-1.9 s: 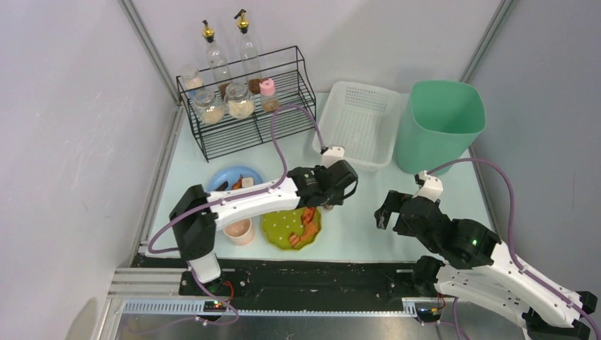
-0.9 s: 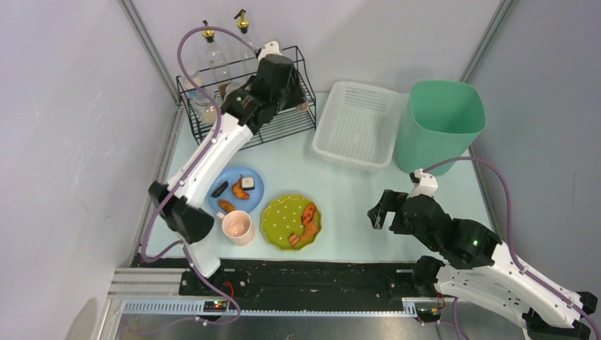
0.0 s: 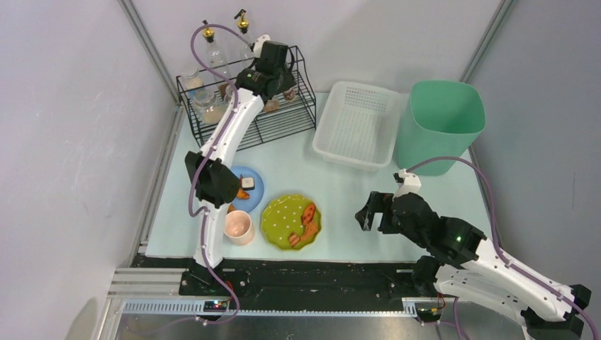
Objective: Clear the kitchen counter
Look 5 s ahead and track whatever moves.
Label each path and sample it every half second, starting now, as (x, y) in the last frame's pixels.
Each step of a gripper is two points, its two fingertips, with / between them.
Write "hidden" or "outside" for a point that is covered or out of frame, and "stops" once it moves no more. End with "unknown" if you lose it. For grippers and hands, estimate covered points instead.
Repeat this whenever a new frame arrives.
robot's left gripper: (280, 85)/(290, 80) (281, 90)/(291, 85) (278, 92)/(294, 84) (279, 93)/(297, 84) (280, 92)/(303, 83) (269, 131)/(296, 127) (244, 176)/(271, 173) (245, 195)/(269, 196) (240, 200)/(264, 205) stops
robot's right gripper: (357, 215)/(383, 215) (354, 216)/(380, 215) (353, 216)/(379, 216) (353, 216)/(379, 215) (355, 216)/(381, 216) (351, 221)/(377, 221) (337, 223)/(361, 223) (326, 222)/(341, 223) (316, 222)/(326, 223) (316, 220)/(323, 221) (314, 219)/(315, 219)

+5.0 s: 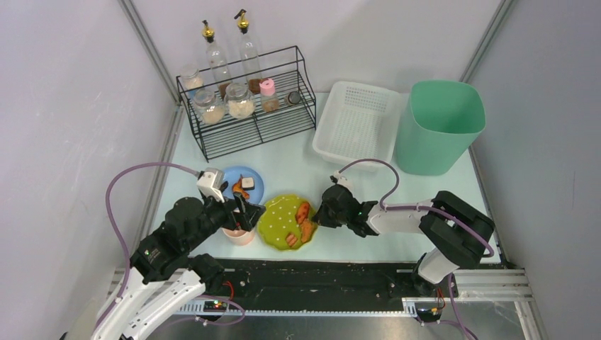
green dotted plate: (287, 223) (295, 224) (315, 205) (339, 166) (366, 129) (405, 106) (443, 93) (463, 98) (470, 99) (468, 95) (475, 83)
orange-red chicken wing: (302, 212) (311, 212) (331, 195) (358, 158) (387, 125) (427, 107) (465, 97) (484, 101) (479, 103) (456, 101) hidden
fried chicken drumstick: (306, 230) (314, 231) (335, 215) (357, 180) (382, 147) (417, 126) (450, 113) (468, 118) (459, 120) (425, 120) hidden
striped meat piece: (291, 239) (299, 241) (318, 224) (339, 185) (362, 150) (395, 126) (427, 110) (449, 115) (455, 115) (447, 111) (424, 116)
robot's right gripper: (314, 219)/(314, 219) (321, 219)/(321, 219) (344, 202)/(344, 202) (369, 168)/(369, 168) (397, 139)/(397, 139) (443, 119)/(443, 119) (470, 112)/(470, 112) (498, 113)/(498, 113) (506, 112)/(506, 112) (505, 100)/(505, 100) (497, 79)/(497, 79)

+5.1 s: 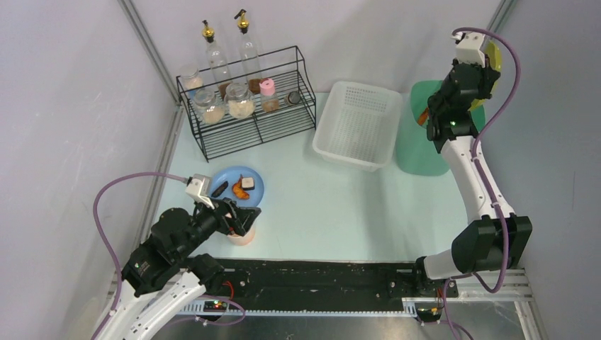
green dotted plate: (479, 75) (451, 60) (414, 51) (367, 74) (360, 104) (353, 131) (343, 144) (328, 157) (313, 170) stops
white plastic basket: (358, 125) (358, 125) (358, 125) (358, 125) (358, 125) (357, 126) (351, 133) (337, 144) (323, 154) stops
robot's right gripper: (501, 72)/(501, 72) (498, 66)/(498, 66) (451, 46)/(451, 46) (381, 79)/(381, 79) (376, 103)/(376, 103) (378, 120)/(378, 120) (369, 136)/(369, 136) (354, 153)/(354, 153) (338, 170)/(343, 169) (330, 168)/(350, 165) (307, 168)/(332, 161)

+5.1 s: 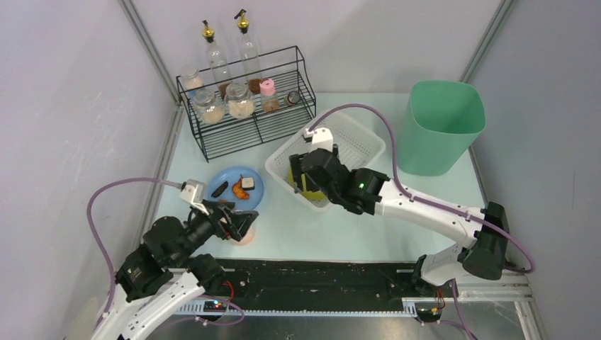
blue plate: (235, 191) (235, 191) (235, 191) (235, 191) (235, 191) (233, 191) (229, 191) (227, 185) (230, 174) (245, 159) (281, 136)
white sushi piece: (248, 183) (248, 183) (248, 183) (248, 183) (248, 183) (243, 184) (236, 183) (233, 175) (237, 163) (252, 149) (288, 128)
orange shrimp: (239, 190) (239, 190) (239, 190) (239, 190) (239, 190) (234, 192) (228, 194) (225, 189) (228, 178) (244, 166) (280, 145)
dark sea cucumber piece: (220, 189) (220, 189) (220, 189) (220, 189) (220, 189) (216, 193) (212, 197) (210, 191) (213, 180) (227, 167) (262, 146)
brown fried nugget: (226, 206) (226, 206) (226, 206) (226, 206) (226, 206) (225, 208) (223, 210) (222, 205) (227, 193) (242, 180) (277, 159)
robot's left gripper: (235, 203)/(257, 211) (221, 202)/(242, 208) stops
robot's right gripper: (295, 175)/(320, 168) (249, 201)/(272, 197) (250, 202)/(268, 205) (250, 203)/(265, 208) (256, 200)/(266, 205) (258, 200)/(258, 200) (258, 200)/(258, 200) (248, 188)/(248, 188) (257, 178)/(257, 178) (272, 162)/(272, 162) (311, 138)/(311, 138)

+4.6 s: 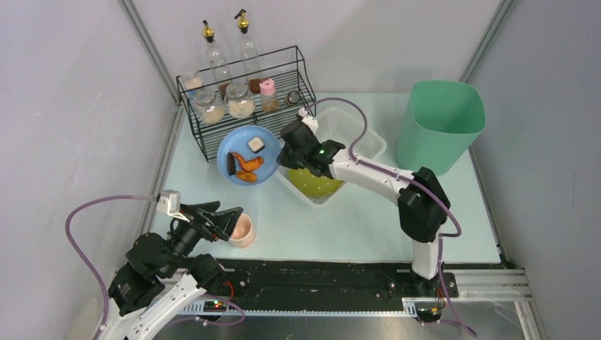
blue plate: (249, 155) (294, 129) (363, 95) (431, 90) (461, 97) (472, 102) (465, 98) (450, 87) (445, 78) (451, 74) (452, 66)
white sushi piece: (256, 145) (301, 121) (369, 93) (434, 92) (465, 100) (476, 106) (462, 100) hidden hidden hidden hidden
orange shrimp: (248, 162) (293, 137) (359, 105) (422, 100) (451, 106) (463, 112) (452, 109) hidden hidden hidden hidden
dark sea cucumber piece: (231, 163) (275, 138) (338, 99) (404, 87) (435, 93) (448, 100) (438, 101) hidden hidden hidden hidden
brown fried nugget: (246, 177) (290, 151) (350, 117) (409, 108) (436, 113) (449, 119) (443, 119) hidden (446, 112) hidden hidden
robot's right gripper: (280, 158)/(280, 158) (326, 133)/(326, 133) (392, 110)/(392, 110) (458, 116)/(458, 116) (485, 124)/(485, 124) (497, 129)/(497, 129) (492, 116)/(492, 116) (481, 94)/(481, 94) (470, 80)/(470, 80) (470, 72)/(470, 72) (473, 69)/(473, 69)

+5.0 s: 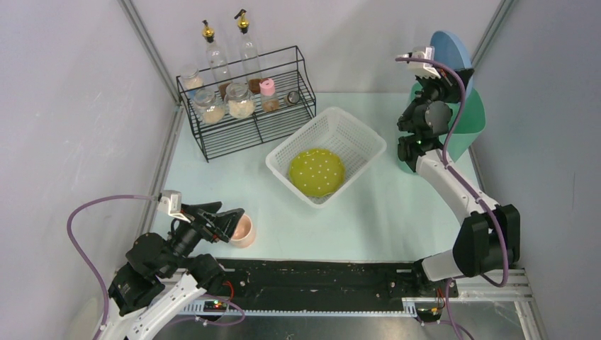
blue plate: (452, 65) (395, 47) (353, 80) (331, 119) (319, 146) (316, 167) stops
robot's right gripper: (472, 68)/(472, 68) (428, 57)/(428, 57) (386, 77)/(386, 77) (362, 119)/(362, 119) (348, 142)/(348, 142) (344, 162)/(344, 162) (335, 169)/(347, 167) (329, 159)/(345, 154) (293, 181)/(309, 171) (253, 215)/(266, 203) (236, 226)/(250, 214)

